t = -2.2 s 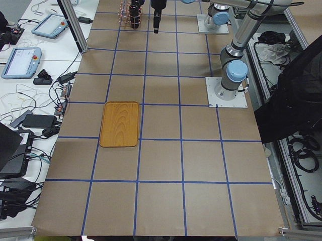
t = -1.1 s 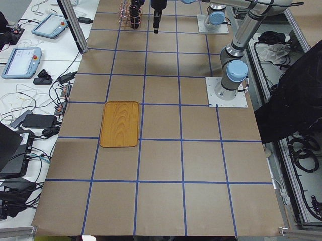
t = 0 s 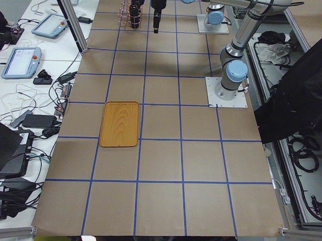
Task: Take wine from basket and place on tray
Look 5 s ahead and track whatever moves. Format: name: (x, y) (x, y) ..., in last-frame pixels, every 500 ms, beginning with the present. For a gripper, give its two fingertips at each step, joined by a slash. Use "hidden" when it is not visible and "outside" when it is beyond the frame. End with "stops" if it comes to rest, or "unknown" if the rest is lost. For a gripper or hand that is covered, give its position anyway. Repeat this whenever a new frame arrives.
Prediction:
dark wine bottle: (135, 10) (135, 10) (135, 10) (135, 9) (136, 6) (137, 2) (141, 5) (146, 12) (147, 24) (146, 38) (146, 41)
robot's left gripper: (156, 34)/(158, 24) (156, 34)/(158, 24) (156, 34)/(158, 24) (156, 34)/(157, 24) (156, 34)/(157, 24) (156, 34)/(157, 24) (156, 34)/(157, 24) (156, 35)/(157, 25) (154, 42)/(155, 31) (156, 47)/(156, 36) (157, 48)/(157, 36)
robot's right gripper: outside outside outside outside outside outside outside outside (145, 14)/(146, 11) (146, 28)/(146, 25) (146, 31)/(146, 28)

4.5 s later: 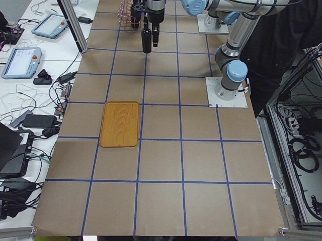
dark wine bottle: (146, 38) (146, 41) (146, 43) (146, 44) (146, 44) (146, 44) (146, 44) (146, 44) (146, 44) (146, 44) (144, 51)
robot's left gripper: (156, 47)/(156, 36) (157, 48)/(157, 36) (157, 47)/(157, 36) (157, 47)/(157, 35) (156, 44)/(156, 33) (152, 31)/(152, 21) (151, 30)/(150, 21) (149, 34)/(148, 26) (147, 36)/(147, 28) (147, 34)/(147, 31) (146, 33)/(146, 29)
robot's right gripper: (146, 28)/(146, 25) (146, 31)/(146, 28) (145, 32)/(146, 28) (140, 12)/(140, 5) outside outside outside outside outside outside outside

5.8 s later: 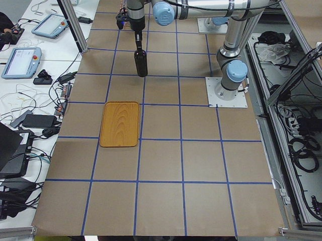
dark wine bottle: (141, 61) (133, 77) (126, 94) (120, 108) (119, 111) (119, 114) stops
robot's left gripper: (140, 55)/(140, 52) (137, 91)/(137, 86) (125, 99)/(126, 94) (120, 101)/(122, 96) (119, 105)/(120, 100) (119, 107)/(121, 100) (118, 101)/(123, 88) (127, 70)/(130, 58) (140, 42)/(140, 31) (145, 36)/(146, 26) (149, 36)/(149, 26)

